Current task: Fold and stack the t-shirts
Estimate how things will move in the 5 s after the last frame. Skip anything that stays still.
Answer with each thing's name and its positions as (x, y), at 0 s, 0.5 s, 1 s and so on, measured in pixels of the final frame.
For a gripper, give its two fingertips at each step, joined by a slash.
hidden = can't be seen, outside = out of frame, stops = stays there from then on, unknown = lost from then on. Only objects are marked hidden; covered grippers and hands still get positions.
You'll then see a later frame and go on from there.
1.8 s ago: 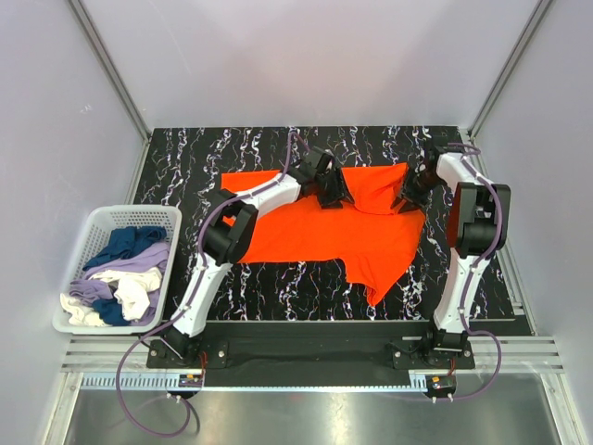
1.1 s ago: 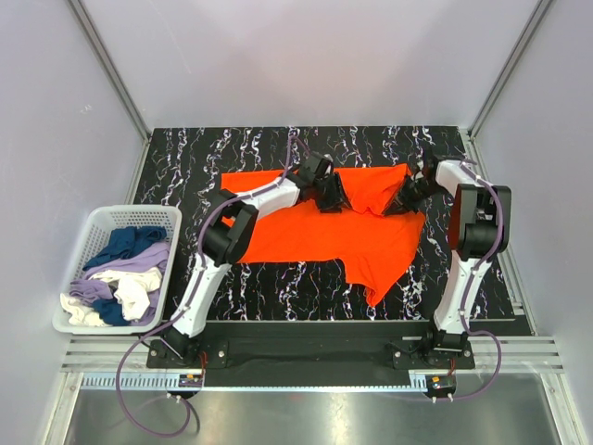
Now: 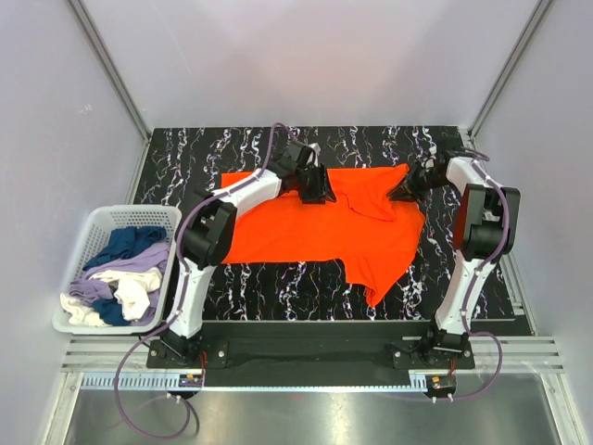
robot's left gripper: (324, 201)/(334, 198) (256, 218)/(269, 213) (216, 252)/(228, 244) (211, 256)/(221, 248) (214, 266)/(226, 258) (210, 264)/(223, 256) (210, 262)/(223, 254) (209, 264)/(223, 255) (211, 266)/(223, 258) (217, 258)/(217, 258) (219, 240)/(219, 240)
robot's right gripper: (388, 196)/(390, 199) (384, 206)/(393, 212) (367, 255)/(380, 259) (373, 294)/(386, 299) (375, 297)/(390, 304) (369, 301)/(379, 305) (371, 305)/(379, 307) (377, 295)/(378, 295) (380, 288)/(380, 288) (386, 297)/(387, 297) (388, 270)/(388, 271)

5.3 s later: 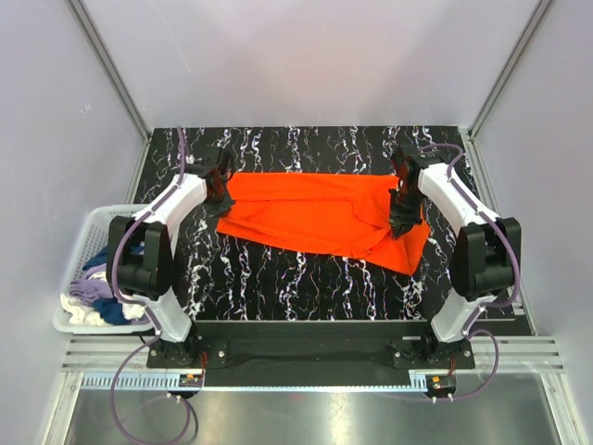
orange t-shirt: (331, 215) (329, 209) (328, 208) (328, 207) (328, 206) (328, 206) stops
robot's left gripper: (224, 216)/(224, 216) (221, 204)/(221, 204) (224, 205)/(224, 205) (225, 200)/(225, 200) stops
robot's right gripper: (394, 237)/(394, 237) (397, 213)/(397, 213) (394, 207)/(395, 207) (393, 201)/(394, 201) (391, 195)/(391, 195) (391, 193)/(391, 193) (391, 195)/(391, 195) (384, 189)/(385, 190) (377, 181)/(377, 181) (375, 176)/(375, 177) (370, 178)/(371, 178)

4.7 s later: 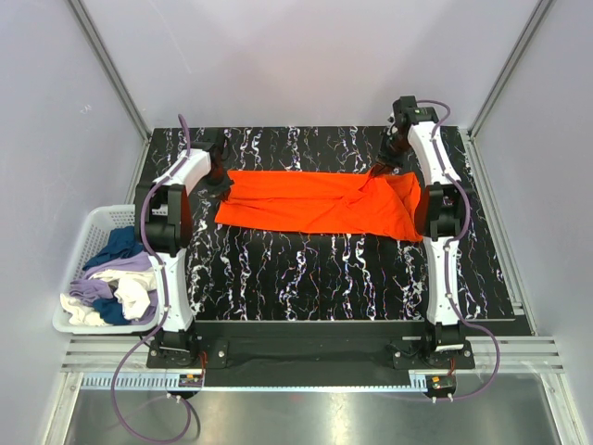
orange t-shirt: (324, 203) (324, 203) (323, 201) (322, 199) (322, 199) (322, 199) (322, 199) (321, 201) (318, 207) (315, 217) (315, 217)
robot's left gripper: (224, 199)/(224, 199) (224, 202)/(224, 202) (219, 194)/(219, 194) (212, 200)/(223, 193) (226, 195)/(236, 189) (235, 212)/(243, 207) (232, 214)/(241, 209) (231, 216)/(239, 211) (227, 221)/(236, 216) (220, 231)/(231, 226) (219, 212)/(234, 206)
robot's right gripper: (372, 175)/(373, 175) (370, 179)/(371, 179) (373, 173)/(373, 173) (367, 173)/(373, 175) (385, 185)/(400, 193) (397, 220)/(413, 228) (400, 226)/(409, 230) (401, 233)/(412, 237) (415, 240)/(415, 240) (416, 250)/(421, 252) (394, 182)/(403, 189)

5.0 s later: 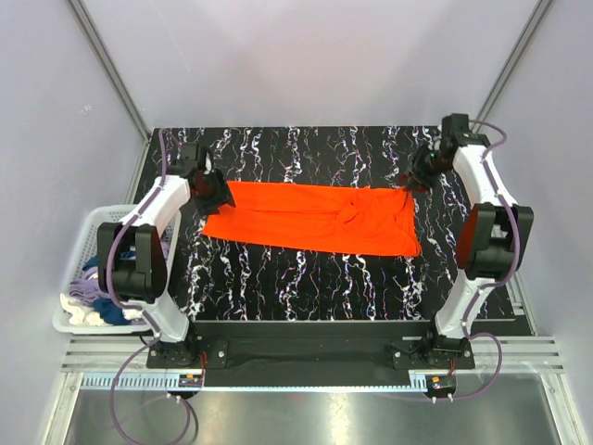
robot's left gripper: (219, 212)/(234, 206) (222, 215)/(236, 208) (222, 220)/(236, 213) (222, 220)/(236, 213) (223, 220)/(237, 213) (269, 206)/(284, 205) (331, 197)/(344, 198) (335, 196)/(348, 197) (337, 199)/(348, 200) (339, 201)/(347, 201) (342, 203)/(343, 203)
robot's right gripper: (394, 182)/(403, 189) (347, 194)/(357, 201) (344, 204)/(352, 208) (332, 191)/(337, 194) (329, 179)/(338, 182) (362, 183)/(374, 185) (369, 182)/(384, 184) (359, 177)/(372, 179) (360, 182)/(369, 184) (359, 185)/(369, 187) (365, 189)/(366, 189)

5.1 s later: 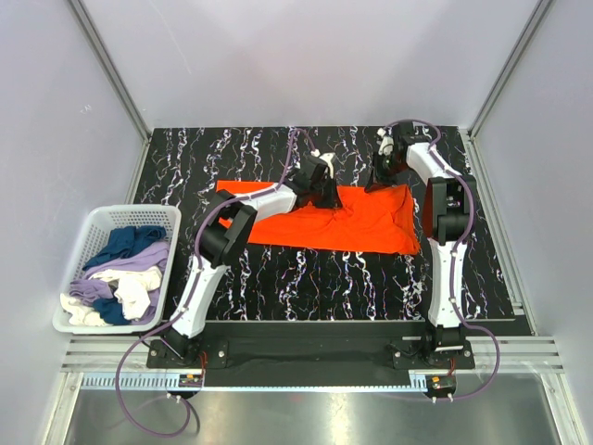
orange t-shirt: (315, 216) (315, 216) (314, 215) (313, 215) (313, 215) (318, 211) (328, 207) (328, 207) (329, 208) (324, 213) (311, 220)
robot's left gripper: (341, 204)/(341, 204) (335, 197)/(336, 197) (328, 193)/(329, 193) (318, 199)/(328, 199) (274, 213)/(283, 212) (247, 218)/(255, 217) (235, 219)/(248, 218) (234, 235)/(243, 233) (234, 246)/(245, 243) (243, 270)/(254, 267) (279, 285)/(296, 283)
robot's right gripper: (366, 190)/(366, 190) (378, 183)/(378, 183) (378, 178)/(378, 178) (387, 206)/(395, 209) (394, 247)/(398, 251) (413, 223)/(417, 227) (407, 202)/(424, 213) (383, 191)/(398, 205) (375, 188)/(391, 201) (367, 187)/(387, 195) (339, 175)/(365, 177)

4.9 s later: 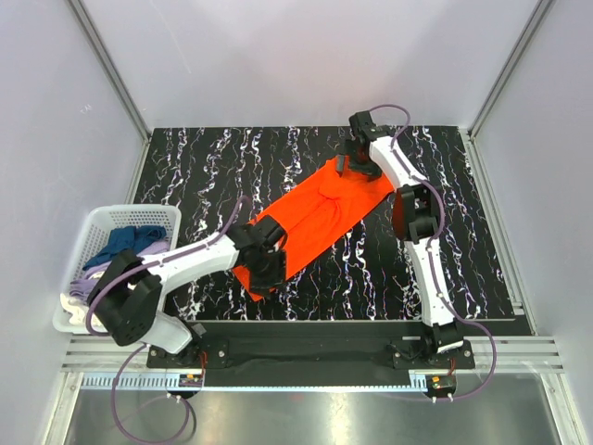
orange t-shirt: (311, 220) (311, 220) (311, 220) (311, 220) (318, 222) (339, 225) stops
robot's left gripper: (271, 296)/(286, 294) (271, 240)/(290, 237) (259, 233)/(284, 247) (261, 236)/(283, 252) (279, 250)/(303, 259) (321, 265)/(345, 264) (301, 242)/(325, 244) (271, 294)/(291, 290) (285, 299)/(304, 292) (293, 305)/(309, 298) (297, 306)/(310, 300)
robot's right gripper: (341, 175)/(367, 179) (342, 153)/(369, 160) (344, 174)/(369, 185) (340, 178)/(365, 189) (336, 178)/(362, 183) (330, 165)/(355, 166) (370, 157)/(398, 167) (375, 279)/(389, 288) (373, 298)/(388, 310) (373, 300)/(387, 311) (371, 302)/(385, 313)

